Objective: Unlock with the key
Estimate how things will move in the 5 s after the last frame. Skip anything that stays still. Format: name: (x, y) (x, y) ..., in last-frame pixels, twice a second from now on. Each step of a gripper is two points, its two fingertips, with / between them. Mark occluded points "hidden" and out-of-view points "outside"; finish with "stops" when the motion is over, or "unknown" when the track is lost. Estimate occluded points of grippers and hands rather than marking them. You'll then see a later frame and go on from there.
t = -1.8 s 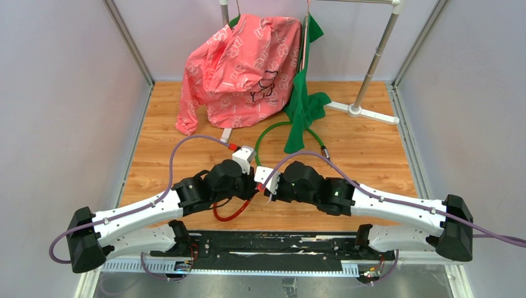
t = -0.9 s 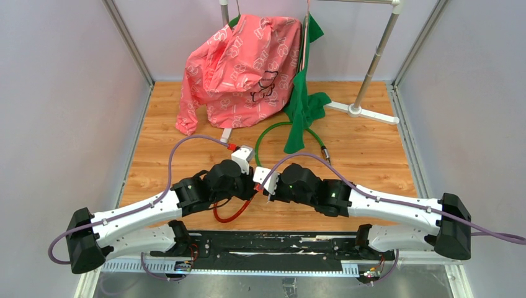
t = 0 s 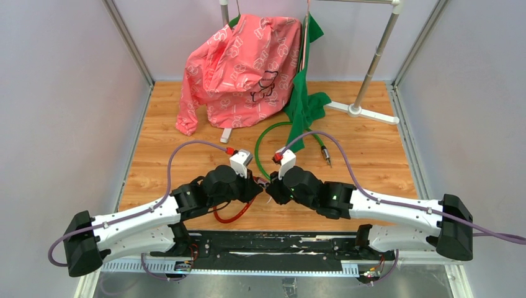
robot's right gripper: (267, 188)/(270, 186) (268, 192)/(271, 192) (267, 198)/(270, 198) (270, 196)/(273, 197) (274, 194)/(276, 195) (273, 193)/(276, 193) (273, 192)/(276, 193) (272, 187)/(274, 187) (273, 187)/(275, 187) (278, 185)/(280, 186) (292, 171)/(293, 171)

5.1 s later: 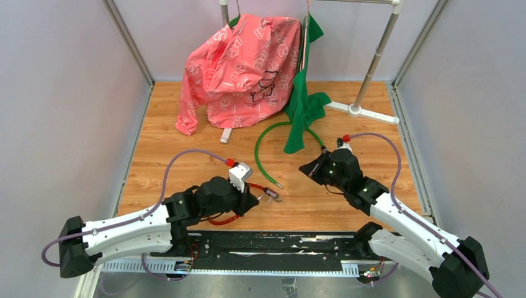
red cable lock: (240, 203) (232, 196) (225, 192) (218, 188) (211, 183) (226, 185) (241, 187) (254, 189) stops
small silver keys: (267, 198) (266, 179) (239, 168) (210, 157) (182, 147) hidden hidden hidden hidden hidden hidden
robot's left gripper: (257, 199)/(258, 200) (256, 199)/(257, 200) (245, 190)/(247, 191) (229, 179)/(231, 179) (253, 178)/(255, 179) (287, 176)/(288, 177) (309, 177)/(311, 177) (308, 169)/(322, 173) (260, 141)/(283, 148) (184, 136)/(211, 137) (172, 142)/(196, 141)
robot's right gripper: (301, 168)/(301, 168) (292, 169)/(300, 169) (292, 178)/(300, 177) (293, 179)/(301, 178) (308, 179)/(317, 177) (326, 177)/(338, 177) (338, 173)/(350, 174) (340, 170)/(356, 171) (340, 164)/(359, 165) (333, 154)/(356, 152) (330, 151)/(354, 148)

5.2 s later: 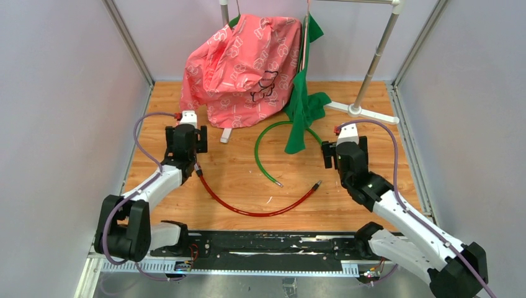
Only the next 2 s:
robot's right gripper: (331, 151)/(355, 148) (338, 151)/(364, 152) (347, 154)/(372, 156) (348, 151)/(372, 153) (348, 149)/(370, 151)

